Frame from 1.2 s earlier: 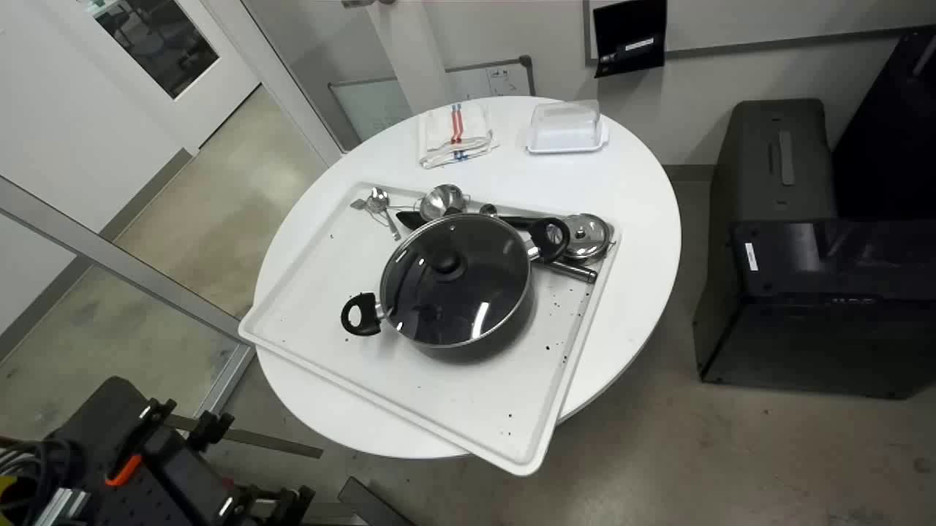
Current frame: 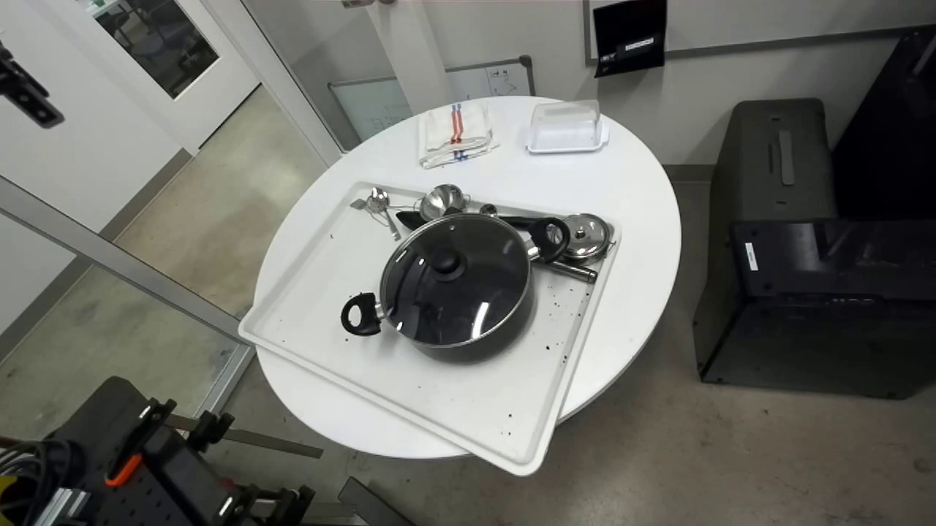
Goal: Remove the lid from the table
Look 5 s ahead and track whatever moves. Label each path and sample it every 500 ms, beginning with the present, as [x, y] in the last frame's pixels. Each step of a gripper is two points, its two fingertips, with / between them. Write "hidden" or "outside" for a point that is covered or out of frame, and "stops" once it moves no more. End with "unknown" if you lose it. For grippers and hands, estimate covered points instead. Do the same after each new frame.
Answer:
gripper: [55, 125]/[40, 102] [160, 150]/[148, 121] [260, 181]/[252, 145] [344, 208]/[338, 166] [408, 243]/[403, 198] [433, 272]/[427, 228] [441, 280]/[436, 237] [443, 287]/[440, 243] [447, 279]/[445, 253] [448, 277]/[446, 254] [449, 269]/[446, 245]

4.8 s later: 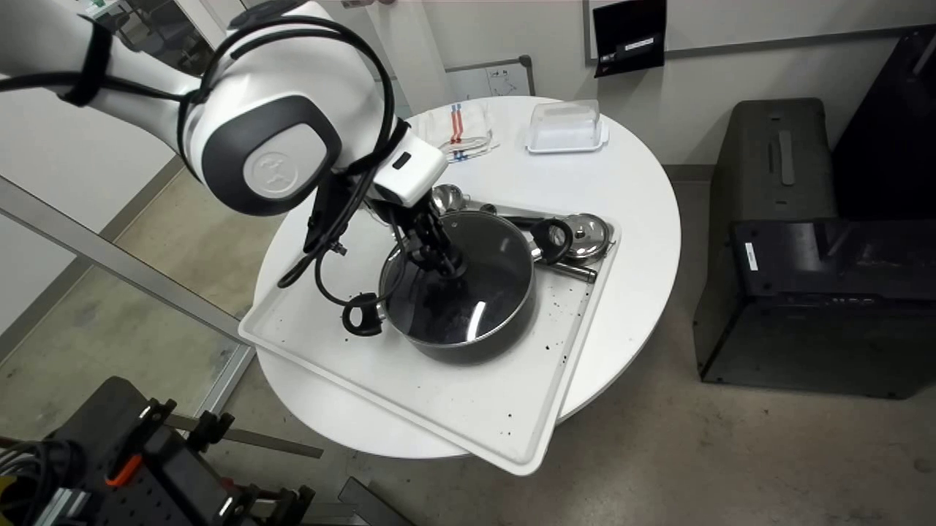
glass pot lid with black knob: [455, 278] [433, 269] [408, 261] [362, 257] [324, 255] [312, 265] [324, 278] [335, 285] [342, 288] [350, 293] [351, 295]
gripper: [449, 274]/[447, 251] [438, 259]/[434, 237] [398, 253]/[393, 235] [352, 247]/[346, 234] [312, 245]/[306, 235] [299, 255]/[294, 247] [315, 268]/[309, 259] [327, 278]/[321, 269] [338, 280]/[331, 269] [348, 287]/[338, 276] [349, 295]/[332, 279]

